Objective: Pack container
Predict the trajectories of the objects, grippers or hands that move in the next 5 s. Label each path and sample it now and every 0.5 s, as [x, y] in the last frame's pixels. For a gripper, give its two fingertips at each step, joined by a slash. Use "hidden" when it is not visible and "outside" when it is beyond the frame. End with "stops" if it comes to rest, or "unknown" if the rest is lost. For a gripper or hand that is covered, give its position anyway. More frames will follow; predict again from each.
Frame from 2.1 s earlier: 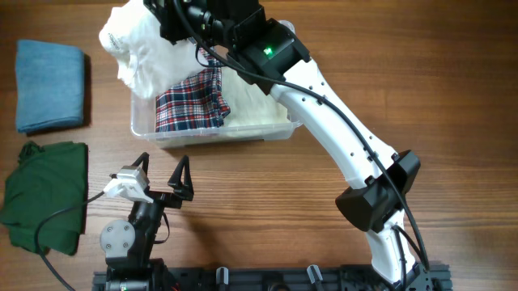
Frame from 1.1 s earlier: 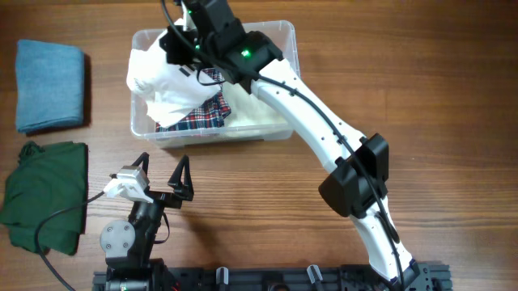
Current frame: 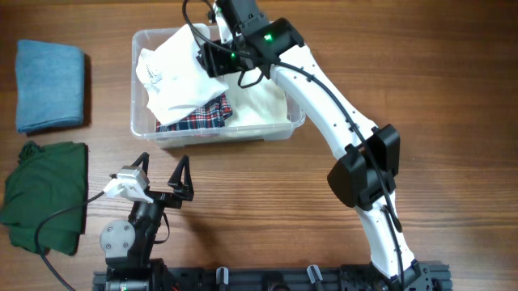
white printed shirt: [180, 76] [180, 76] [171, 81] [160, 82] [148, 65] [133, 43] [136, 46] [141, 60] [142, 85] [144, 64] [149, 49]
robot's right gripper: [204, 65]/[228, 60] [207, 79]/[214, 77] [192, 87]/[193, 87] [174, 79]/[175, 79] [155, 43]/[155, 43] [142, 19]/[142, 19] [142, 25]/[142, 25] [149, 48]/[149, 48] [149, 67]/[149, 67] [155, 40]/[155, 40] [156, 26]/[156, 25]

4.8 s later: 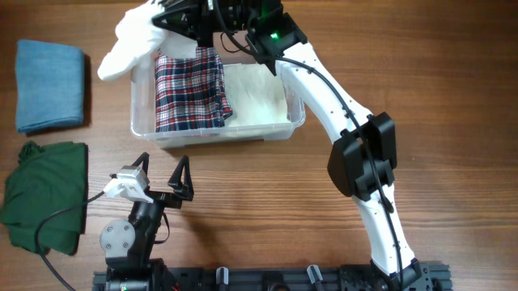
white printed shirt: [146, 38] [153, 61] [166, 78] [174, 81] [175, 81] [177, 83] [181, 87] [184, 89] [186, 89] stops
robot's right gripper: [154, 21]/[154, 20] [158, 43]/[158, 42] [168, 68]/[170, 68] [192, 77]/[197, 78] [206, 81]/[212, 81] [201, 91]/[210, 89] [191, 58]/[205, 47] [184, 95]/[198, 82] [210, 98]/[227, 88] [185, 111]/[203, 99] [181, 109]/[208, 92]

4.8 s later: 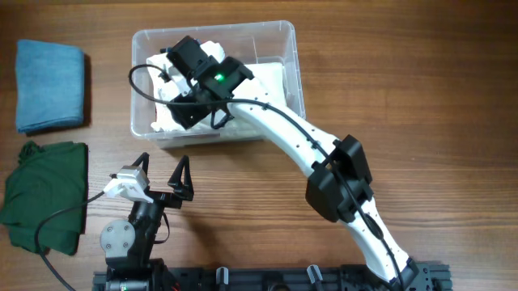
robot's left gripper: [147, 154]/[184, 156] [147, 154]/[184, 156] [147, 154]/[184, 156] [147, 154]/[184, 156] [147, 154]/[184, 156] [147, 154]/[184, 156] [149, 154]/[186, 157] [120, 160]/[168, 156] [76, 173]/[131, 157] [48, 158]/[99, 150] [38, 180]/[84, 162]
robot's right gripper: [175, 118]/[196, 103] [202, 85]/[234, 70] [190, 62]/[215, 44] [191, 79]/[217, 60] [205, 33]/[244, 12] [413, 4]/[454, 25] [484, 24]/outside stops

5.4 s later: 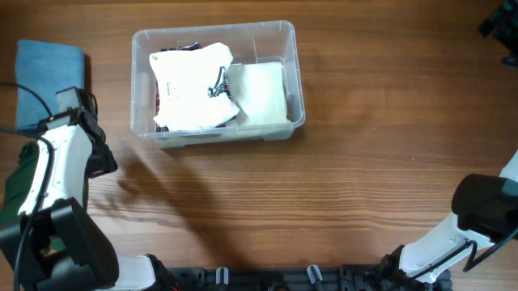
dark green garment: [46, 197] [46, 197] [46, 197] [46, 197] [46, 197] [46, 197] [46, 197] [45, 200] [53, 193] [89, 157] [111, 117]
robot's left gripper: [51, 184]/[96, 174] [51, 188]/[94, 189] [39, 188]/[81, 189] [73, 159]/[112, 165] [62, 170]/[103, 171] [47, 178]/[89, 176] [30, 179]/[66, 187] [58, 190]/[59, 190] [74, 181]/[75, 181] [74, 146]/[75, 145] [106, 117]/[107, 117]

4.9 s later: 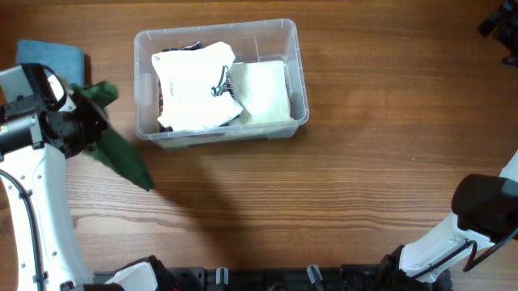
dark green garment: [107, 131] [128, 63] [223, 34] [268, 50] [286, 67] [282, 79] [274, 82] [265, 84] stops
robot's left gripper: [99, 126]/[100, 125] [113, 58]/[114, 58] [219, 5]/[219, 5] [263, 31]/[263, 30] [281, 51]/[281, 51] [281, 66]/[281, 65] [251, 70]/[258, 68] [232, 67]/[257, 63] [246, 46]/[274, 49] [250, 73]/[250, 73] [245, 85]/[245, 85]

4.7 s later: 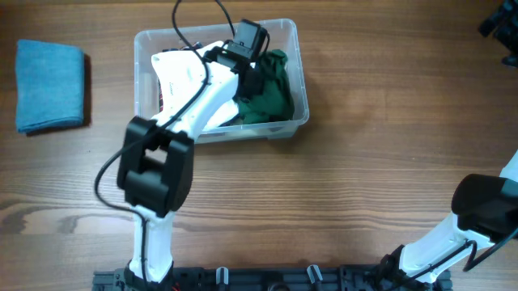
robot's left gripper: [246, 83]/[246, 83] [245, 82]/[245, 82] [246, 76]/[246, 76] [260, 107]/[260, 107] [261, 115]/[261, 115] [248, 89]/[269, 91] [146, 62]/[188, 51] [54, 72]/[95, 52] [53, 100]/[92, 88] [64, 97]/[102, 94] [42, 95]/[78, 97]

